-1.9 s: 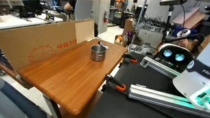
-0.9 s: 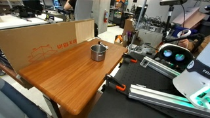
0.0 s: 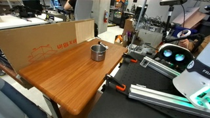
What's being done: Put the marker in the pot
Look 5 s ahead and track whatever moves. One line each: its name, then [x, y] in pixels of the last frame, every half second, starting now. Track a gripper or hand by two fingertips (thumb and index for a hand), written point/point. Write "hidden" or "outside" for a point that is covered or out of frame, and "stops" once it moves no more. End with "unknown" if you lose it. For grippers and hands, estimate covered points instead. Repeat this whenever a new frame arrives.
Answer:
operator's hand: [182, 37]/[179, 41] [182, 37]/[179, 41] [182, 37]/[178, 41] [184, 37]/[180, 40] [185, 36]/[181, 39] [184, 34]/[180, 37] [185, 30]/[180, 31] [197, 2]/[193, 4] [194, 5]/[190, 8] [190, 15]/[186, 18] [187, 27]/[183, 28]
gripper: [135, 2]/outside [135, 2]/outside [135, 2]/outside [135, 2]/outside [135, 2]/outside [135, 2]/outside [135, 2]/outside [135, 2]/outside [135, 3]/[131, 0] [126, 17]/[121, 14] [116, 29]/[109, 27]

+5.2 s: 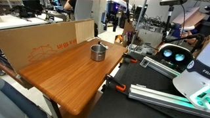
white marker with black cap: [103, 45] [103, 45] [103, 45] [103, 45] [104, 45] [103, 45] [102, 43] [102, 40] [102, 38] stops
operator's hand: [186, 32]/[181, 32] [183, 36]/[178, 36] [184, 41]/[179, 42] [185, 43]/[180, 44] [184, 43]/[180, 44] [187, 38]/[182, 38] [194, 30]/[189, 30] [199, 24]/[194, 25] [205, 19]/[200, 20] [207, 19]/[202, 21] [206, 22]/[201, 25]
gripper: [114, 32]/[105, 31] [109, 37]/[100, 37] [108, 39]/[99, 41] [106, 42]/[97, 44] [103, 43]/[98, 44] [102, 44]/[100, 44] [100, 41]/[97, 41] [101, 37]/[99, 38] [98, 34]/[96, 34] [96, 31]/[94, 31] [97, 33]/[95, 33]

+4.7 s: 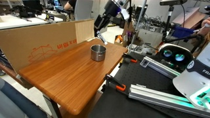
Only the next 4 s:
white marker with black cap: [101, 37] [102, 40] [104, 41] [105, 43] [99, 44] [95, 46] [97, 48] stops
operator's hand: [208, 20]/[203, 23] [204, 23]/[198, 26] [201, 23]/[195, 28] [199, 21]/[192, 26] [197, 18]/[190, 26] [196, 17]/[189, 25] [193, 19]/[187, 25] [184, 28]/[178, 32] [176, 35]/[171, 38]
gripper: [96, 32]/[95, 32] [97, 34]/[95, 34] [98, 35]/[97, 35] [99, 38]/[98, 38] [90, 40]/[88, 40] [91, 39]/[87, 40] [94, 37]/[86, 39] [99, 34]/[91, 35] [100, 32]/[93, 32]

